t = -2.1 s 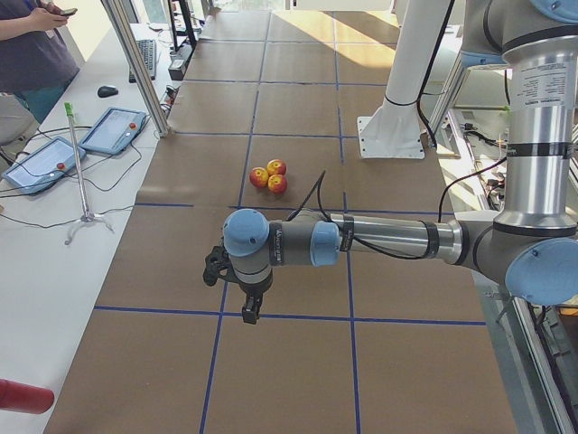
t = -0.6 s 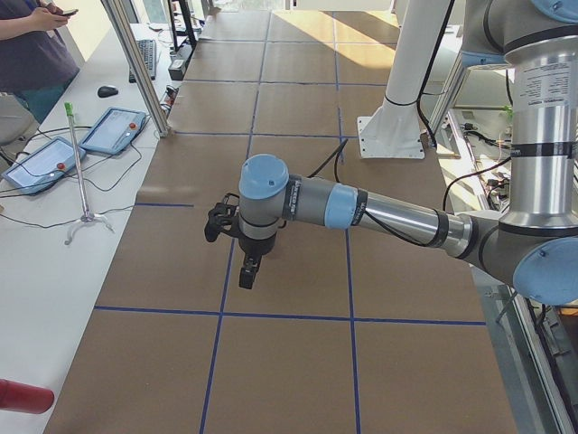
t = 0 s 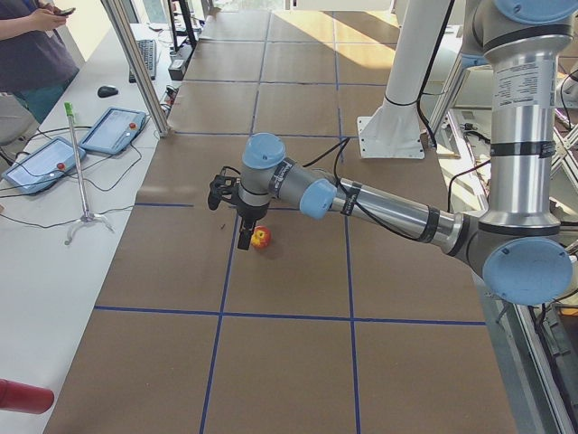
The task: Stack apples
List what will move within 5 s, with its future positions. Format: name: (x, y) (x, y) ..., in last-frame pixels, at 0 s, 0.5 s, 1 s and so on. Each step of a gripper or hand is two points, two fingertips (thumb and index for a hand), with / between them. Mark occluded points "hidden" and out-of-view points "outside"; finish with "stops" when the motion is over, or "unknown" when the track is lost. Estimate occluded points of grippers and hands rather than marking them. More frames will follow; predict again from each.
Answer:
red-yellow apple: (260, 237) (260, 237) (260, 237) (260, 237) (260, 237) (260, 237) (260, 235) (260, 234) (262, 226) (261, 206) (259, 180)
human hand on the left: (66, 18)/(66, 23) (67, 18)/(67, 22) (67, 17)/(67, 21) (68, 16)/(68, 21) (67, 17)/(67, 21) (67, 17)/(67, 22) (67, 18)/(67, 22) (67, 18)/(67, 23) (59, 15)/(67, 21) (56, 22)/(68, 28) (57, 36)/(68, 40)
human hand on the right: (61, 10)/(64, 14) (61, 10)/(65, 14) (62, 9)/(65, 14) (62, 9)/(66, 14) (62, 9)/(66, 14) (61, 10)/(65, 14) (61, 10)/(65, 15) (61, 11)/(65, 15) (61, 11)/(66, 17) (59, 15)/(65, 22) (58, 22)/(62, 29)
robot's left gripper: (245, 246)/(251, 219) (259, 237)/(264, 214) (259, 244)/(263, 221) (257, 243)/(261, 221) (259, 247)/(262, 225) (258, 250)/(262, 229) (259, 251)/(262, 231) (259, 246)/(261, 230) (261, 228)/(264, 212) (256, 205)/(259, 189) (260, 182)/(261, 168)

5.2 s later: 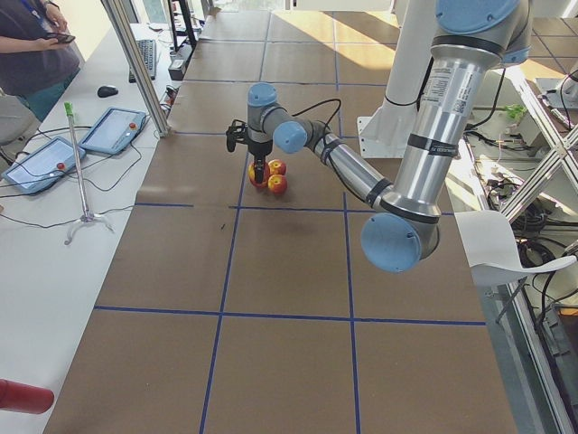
red-yellow apple: (258, 171) (264, 168) (269, 165) stops
human hand on the left: (58, 41)/(69, 44) (41, 63)/(46, 67) (24, 85)/(23, 90) (17, 94)/(15, 100) (20, 89)/(22, 97) (22, 87)/(24, 94) (23, 86)/(25, 94) (22, 88)/(24, 97) (20, 90)/(21, 98) (12, 91)/(14, 98) outside
human hand on the right: (57, 24)/(61, 32) (65, 40)/(69, 45) (73, 55)/(77, 59) (78, 62)/(83, 65) (81, 60)/(86, 63) (84, 56)/(87, 60) (85, 54)/(88, 59) (84, 55)/(88, 59) (84, 56)/(87, 60) (82, 58)/(87, 62) (83, 61)/(92, 61)
robot's left gripper: (263, 178)/(264, 164) (272, 173)/(272, 159) (272, 174)/(272, 160) (273, 176)/(272, 163) (272, 177)/(272, 164) (272, 177)/(272, 164) (272, 177)/(272, 163) (272, 177)/(272, 161) (271, 175)/(270, 158) (260, 170)/(259, 152) (236, 183)/(240, 164)

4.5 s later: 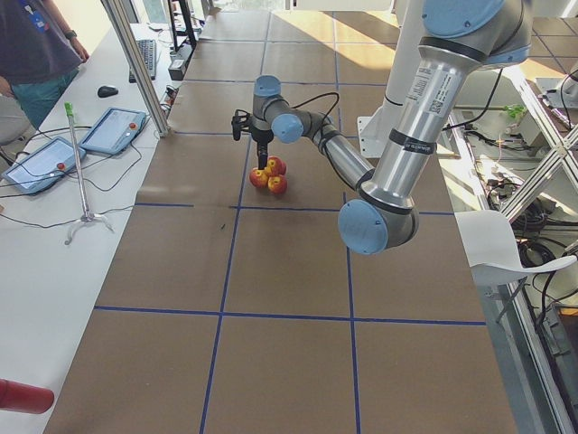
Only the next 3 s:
human hand on the right: (82, 58)/(87, 62) (83, 61)/(91, 61) (84, 64)/(96, 60) (87, 69)/(96, 63) (88, 71)/(96, 64) stops
robot's left gripper: (261, 170)/(260, 152) (237, 182)/(241, 163) (220, 230)/(231, 207) (250, 300)/(258, 269) (256, 304)/(264, 271) (251, 303)/(261, 271) (250, 303)/(260, 271)

